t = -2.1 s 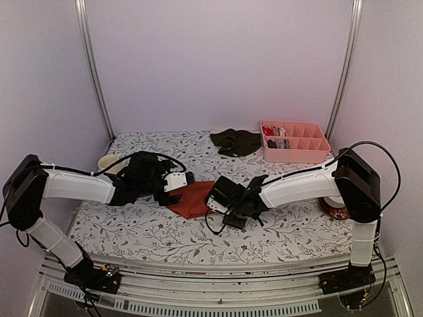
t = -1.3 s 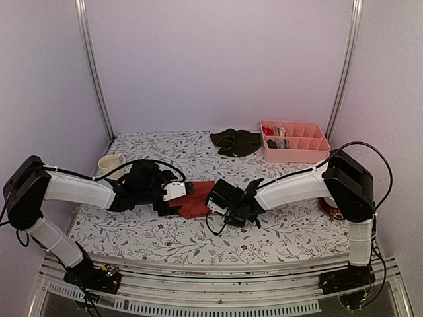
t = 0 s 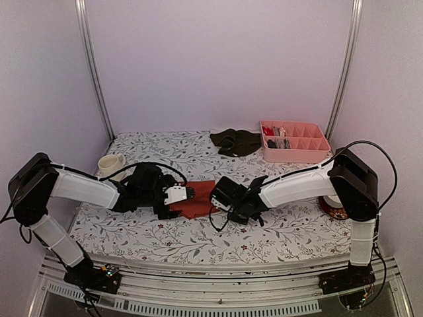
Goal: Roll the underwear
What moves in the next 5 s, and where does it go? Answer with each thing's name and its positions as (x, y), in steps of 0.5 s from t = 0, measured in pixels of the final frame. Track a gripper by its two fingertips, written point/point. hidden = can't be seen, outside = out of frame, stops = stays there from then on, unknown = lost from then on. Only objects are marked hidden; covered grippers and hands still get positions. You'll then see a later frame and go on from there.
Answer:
red underwear with white waistband: (201, 198) (201, 198) (201, 198) (201, 198) (198, 199) (197, 201) (196, 203) (196, 203) stops
robot's left gripper: (177, 184)/(181, 210) (187, 197)/(188, 218) (196, 208)/(195, 224) (194, 216)/(194, 216) (190, 219)/(190, 219) (184, 223)/(184, 223) (183, 217)/(183, 217) (184, 217)/(184, 217) (184, 216)/(184, 216) (181, 217)/(181, 217) (178, 217)/(178, 217)
robot's right gripper: (238, 212)/(242, 199) (232, 177)/(241, 169) (228, 189)/(235, 182) (228, 188)/(235, 182) (231, 186)/(239, 179) (216, 205)/(230, 182) (218, 224)/(226, 197) (206, 224)/(213, 198) (202, 219)/(210, 196) (212, 213)/(217, 199) (219, 218)/(219, 217)

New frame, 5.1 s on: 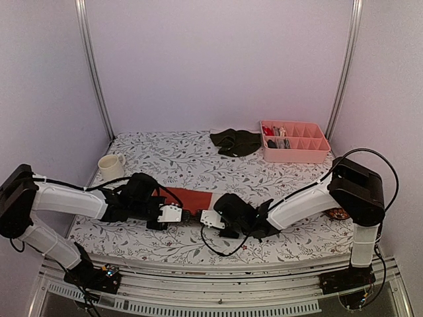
red underwear with white waistband: (194, 206) (195, 206) (196, 205) (197, 203) (197, 202) (197, 199) (198, 196) stops
robot's left gripper: (178, 216)/(178, 217) (178, 210)/(178, 210) (181, 199)/(181, 199) (185, 198)/(185, 198) (186, 195)/(186, 195) (187, 189)/(187, 189) (188, 188)/(188, 188) (187, 182)/(187, 188) (181, 160)/(185, 183) (175, 151)/(182, 171) (177, 187)/(178, 194)
robot's right gripper: (219, 219)/(219, 218) (219, 221)/(220, 221) (223, 210)/(223, 209) (226, 211)/(226, 209) (229, 206)/(229, 205) (229, 204)/(230, 203) (231, 195)/(233, 193) (233, 192)/(234, 191) (234, 188)/(240, 182) (229, 189)/(233, 185) (222, 191)/(226, 189)

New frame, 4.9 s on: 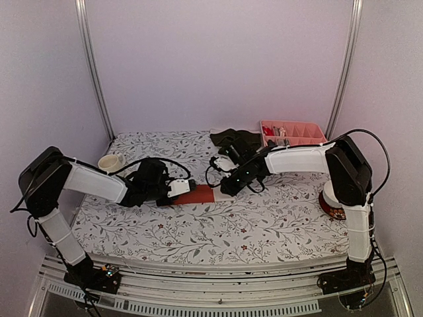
red underwear with white waistband: (198, 194) (198, 193) (198, 190) (193, 185) (196, 188) (202, 195) (202, 197) stops
robot's left gripper: (177, 184)/(179, 191) (173, 193)/(174, 200) (169, 168)/(176, 193) (157, 164)/(166, 186) (162, 175)/(168, 199) (196, 201)/(197, 228) (161, 174)/(170, 200) (159, 175)/(170, 202) (158, 176)/(169, 203) (166, 196)/(169, 226) (180, 220)/(176, 244)
robot's right gripper: (223, 191)/(226, 188) (224, 197)/(228, 195) (228, 188)/(231, 185) (223, 175)/(237, 164) (236, 167)/(258, 154) (232, 195)/(253, 177) (204, 230)/(214, 202) (196, 231)/(204, 205) (201, 224)/(201, 223) (201, 230)/(201, 229) (200, 222)/(201, 221)

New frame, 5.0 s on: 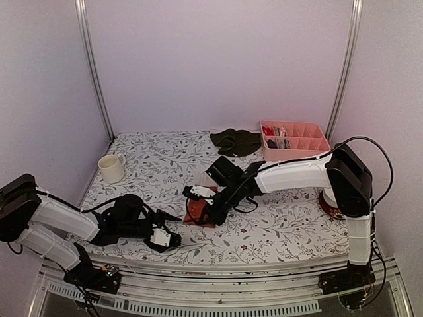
robot's left gripper: (181, 220)/(177, 243) (190, 209)/(188, 231) (190, 217)/(189, 231) (193, 225)/(193, 225) (204, 228)/(204, 229) (201, 225)/(201, 225) (200, 222)/(200, 222) (200, 223)/(200, 224) (199, 222)/(199, 223) (198, 222)/(198, 222) (195, 209)/(196, 217)
robot's right gripper: (201, 222)/(201, 222) (202, 226)/(202, 225) (202, 226)/(203, 225) (203, 225)/(204, 224) (215, 221)/(226, 203) (227, 224)/(242, 201) (213, 238)/(218, 216) (209, 236)/(209, 225) (209, 230)/(209, 220) (208, 223)/(209, 217) (208, 222)/(208, 221)

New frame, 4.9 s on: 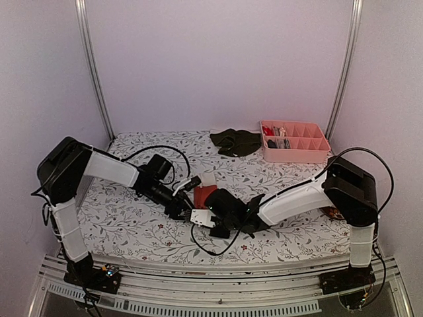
robot's left gripper: (196, 211)/(197, 218) (177, 180)/(182, 203) (173, 205)/(173, 231) (193, 206)/(190, 226) (198, 207)/(196, 220) (200, 215)/(200, 216) (202, 220)/(202, 220) (200, 209)/(200, 210) (196, 211)/(196, 212) stops
robot's right gripper: (208, 221)/(208, 221) (204, 225)/(204, 225) (205, 217)/(205, 217) (205, 217)/(205, 216) (205, 217)/(206, 217) (206, 216)/(207, 216) (221, 209)/(232, 198) (221, 226)/(231, 201) (205, 223)/(211, 200) (208, 225)/(210, 207) (207, 215)/(207, 210)

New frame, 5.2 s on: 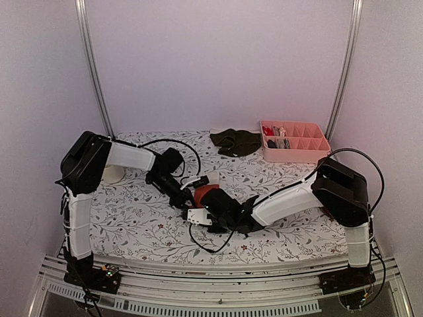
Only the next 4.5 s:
robot's left gripper: (197, 211)/(197, 211) (189, 199)/(191, 212) (170, 198)/(172, 221) (184, 203)/(182, 228) (198, 207)/(194, 227) (199, 206)/(196, 219) (198, 215)/(198, 216) stops
robot's right gripper: (207, 213)/(207, 211) (206, 213)/(207, 212) (207, 216)/(207, 215) (205, 219)/(205, 218) (205, 220)/(205, 219) (205, 220)/(205, 219) (205, 220)/(206, 217) (222, 197)/(236, 180) (216, 201)/(232, 171) (209, 229)/(213, 205)

